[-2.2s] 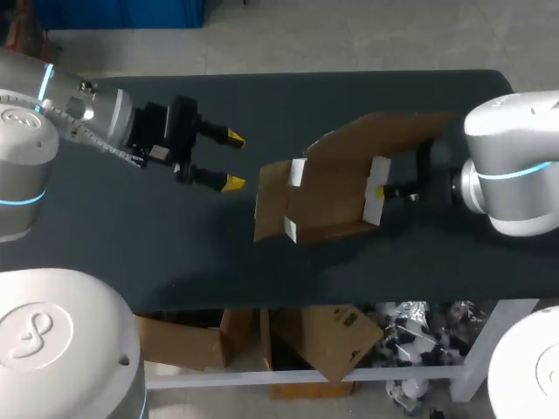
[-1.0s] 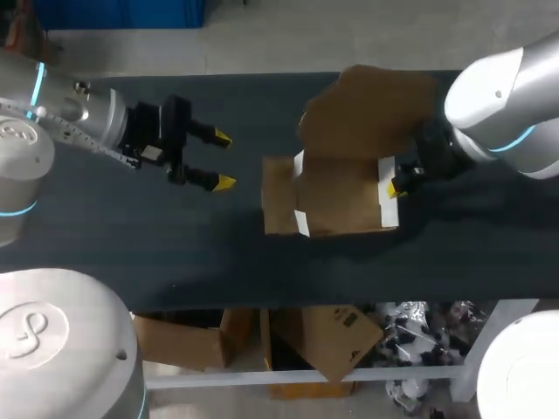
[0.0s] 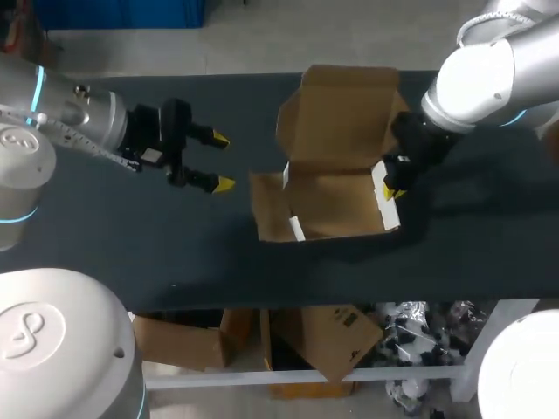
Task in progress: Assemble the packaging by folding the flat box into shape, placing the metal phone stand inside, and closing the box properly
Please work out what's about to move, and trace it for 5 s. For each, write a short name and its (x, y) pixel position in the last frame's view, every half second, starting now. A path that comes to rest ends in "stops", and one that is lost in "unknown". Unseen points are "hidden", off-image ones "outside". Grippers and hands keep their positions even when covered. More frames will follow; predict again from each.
cardboard box: (328, 157) (324, 161) (321, 170) (318, 176) stops
robot's left gripper: (223, 160) (224, 164) (225, 170) (220, 175) stops
robot's right gripper: (393, 194) (390, 202) (388, 210) (384, 212) (383, 214) (379, 215) (378, 215) (377, 216) (375, 216) (376, 218) (378, 220)

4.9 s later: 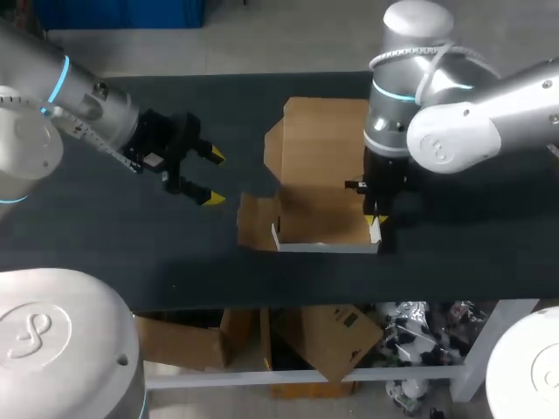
robot's right gripper: (378, 220) (379, 221) (378, 221) (371, 217) (373, 217) (373, 213) (365, 210) (373, 212) stops

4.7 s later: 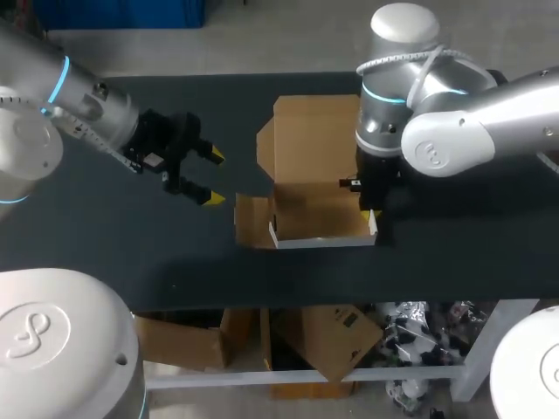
robot's left gripper: (216, 176) (216, 176) (220, 181) (218, 186) (218, 189) (216, 190) (212, 199) (219, 209) (231, 217) (238, 221) (244, 221)

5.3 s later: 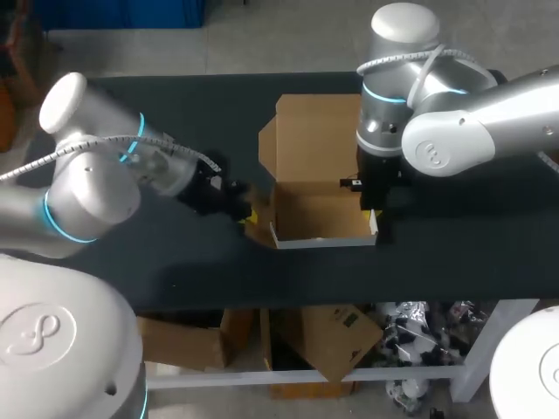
robot's left gripper: (249, 217) (266, 208) (269, 207) (269, 207) (270, 205) (238, 204) (218, 206) (207, 213) (207, 221) (211, 226) (218, 229)

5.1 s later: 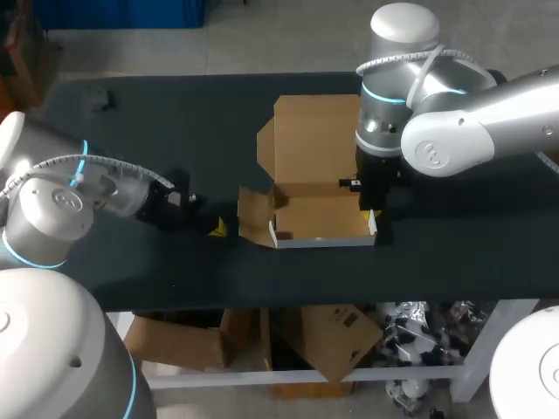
robot's left gripper: (220, 229) (227, 230) (237, 230) (243, 229) (246, 226) (250, 221) (257, 219) (261, 219) (256, 218) (257, 217) (261, 215)

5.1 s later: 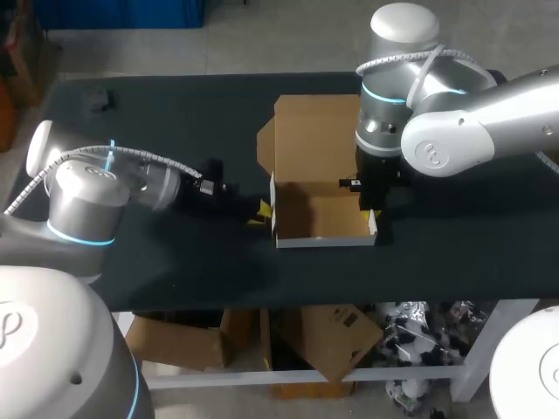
robot's left gripper: (261, 214) (265, 214) (271, 211) (272, 212) (276, 211) (277, 210) (277, 211) (277, 209) (277, 212) stops

